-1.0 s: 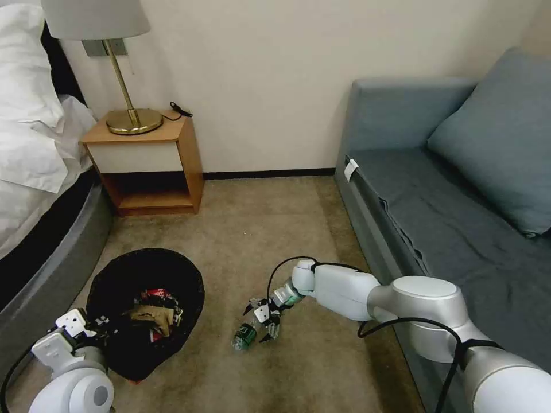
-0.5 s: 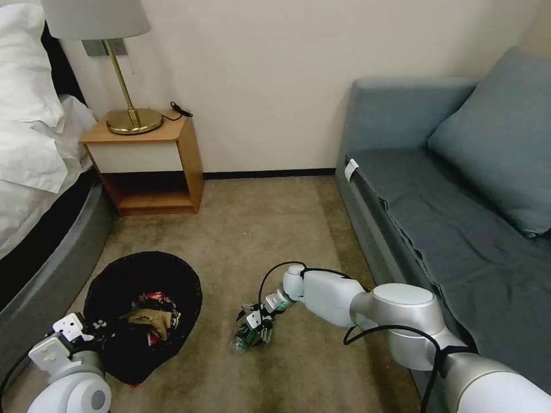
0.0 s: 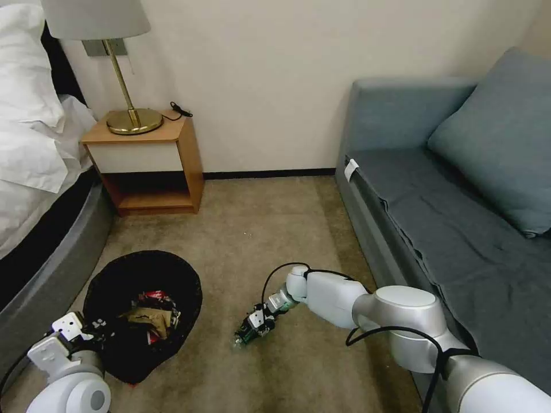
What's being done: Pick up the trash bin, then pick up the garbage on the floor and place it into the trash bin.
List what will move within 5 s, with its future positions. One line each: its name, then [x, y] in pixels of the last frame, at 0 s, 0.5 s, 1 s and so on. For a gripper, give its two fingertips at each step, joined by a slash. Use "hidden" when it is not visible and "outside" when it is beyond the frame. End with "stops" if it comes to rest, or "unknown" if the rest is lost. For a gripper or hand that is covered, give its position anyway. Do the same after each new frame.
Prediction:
black-lined trash bin: [142, 316] [144, 316] [149, 316] [154, 315] [152, 314] [154, 313] [165, 319] [168, 325] [168, 324] [172, 322] [172, 322]
plastic bottle with green label: [248, 332] [243, 290] [211, 254] [140, 262] [139, 292] [148, 317] [167, 326] stops
robot's left gripper: [97, 319]/[97, 319] [96, 319]/[96, 318] [104, 318]/[105, 318] [110, 316]/[111, 315] [108, 317]/[109, 316] [110, 315]/[110, 315] [123, 328]/[124, 328] [135, 341]/[135, 341] [118, 341]/[132, 327] [106, 297]/[142, 280] [116, 268]/[158, 261]
robot's right gripper: [245, 325]/[252, 337] [251, 310]/[252, 312] [221, 244]/[221, 246] [141, 265]/[141, 268] [146, 283]/[145, 297] [151, 266]/[149, 303] [149, 241]/[143, 287] [157, 236]/[150, 281] [162, 233]/[155, 277] [210, 195]/[193, 234] [368, 153]/[325, 166]

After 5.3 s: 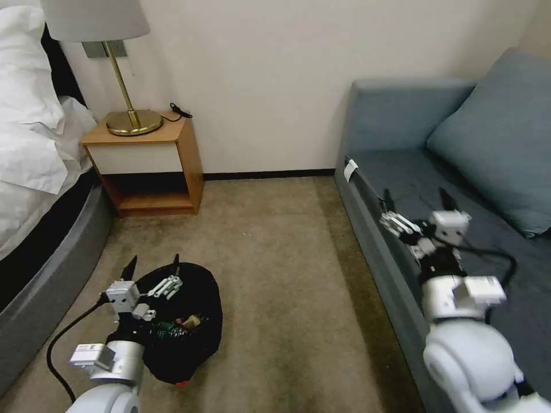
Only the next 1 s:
robot's right gripper: [441, 191]/[387, 193] [436, 230]/[383, 225] [414, 239]/[365, 236]

